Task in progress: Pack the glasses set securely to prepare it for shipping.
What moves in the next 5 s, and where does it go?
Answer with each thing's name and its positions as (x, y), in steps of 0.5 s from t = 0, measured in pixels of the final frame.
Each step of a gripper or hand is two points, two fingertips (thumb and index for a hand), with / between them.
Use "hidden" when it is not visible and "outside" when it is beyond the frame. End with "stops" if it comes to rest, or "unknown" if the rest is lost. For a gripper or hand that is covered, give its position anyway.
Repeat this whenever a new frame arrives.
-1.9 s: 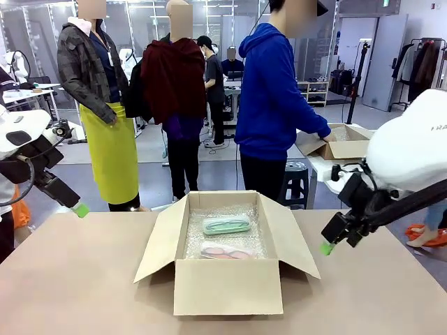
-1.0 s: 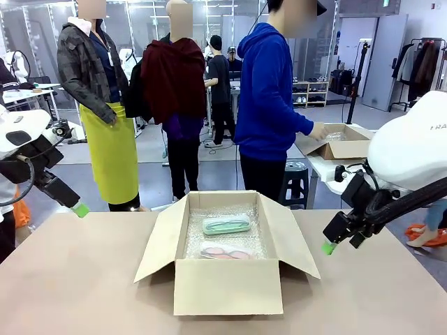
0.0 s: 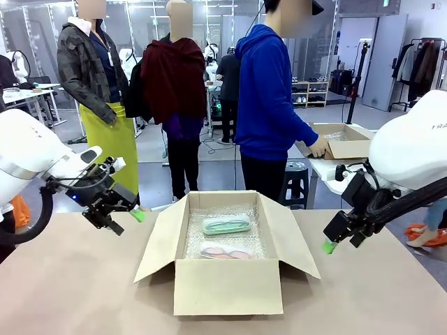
robot's left gripper: (144, 222)/(125, 233) (147, 213)/(134, 235) (141, 217)/(134, 242) (142, 216)/(135, 241) (145, 217)/(140, 240) (147, 227)/(144, 250) (152, 230)/(150, 253) (159, 235)/(158, 242) (160, 233)/(160, 237) (160, 233)/(160, 233) (160, 233)/(160, 233)

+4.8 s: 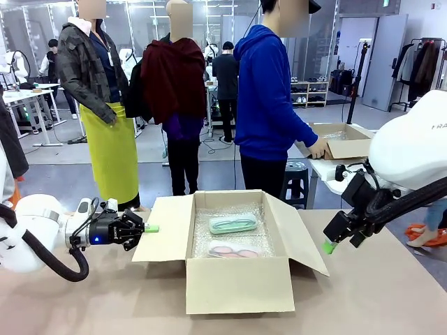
open cardboard box with glasses set: (233, 248) (218, 246) (180, 241) (129, 237) (91, 242) (72, 250) stops
open cardboard box with only bubble wrap: (340, 141) (340, 141) (340, 141) (340, 141) (339, 140) (332, 138) (307, 138) (281, 136) (259, 152) (247, 175) (232, 213)
hand on the left: (328, 144)/(330, 154) (328, 144)/(330, 154) (328, 144)/(330, 154) (328, 144)/(330, 154) (326, 144)/(327, 153) (316, 141)/(315, 151) (280, 136)/(276, 149) (243, 132)/(237, 147) (212, 139)/(197, 156) (199, 152)/(183, 165) (188, 166)/(180, 171)
hand on the right: outside outside outside outside outside outside outside (313, 122)/(323, 135) (306, 142)/(314, 158) (298, 166)/(305, 174) (270, 183)/(278, 185)
robot's left gripper: (160, 233)/(160, 233) (155, 229)/(155, 229) (112, 215)/(112, 216) (62, 213)/(62, 214) (14, 221)/(14, 221) outside outside outside outside outside (35, 198)/(32, 182)

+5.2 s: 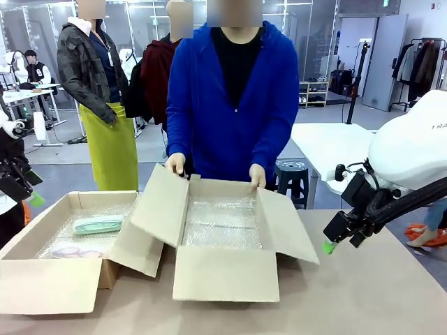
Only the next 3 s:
open cardboard box with only bubble wrap: (224, 235) (214, 244) stops
hand on the left: (180, 172)/(170, 175) (167, 190)/(159, 192) (168, 193)/(162, 196) (184, 193)/(179, 200) (219, 194)/(213, 203) (257, 197)/(249, 204) (288, 199)/(277, 206)
hand on the right: (253, 190)/(261, 190) (246, 194)/(254, 195) (256, 193)/(259, 196) (277, 194)/(270, 197) (288, 185)/(293, 185) outside outside
robot's left gripper: (41, 204)/(41, 183) (42, 215)/(45, 195) stops

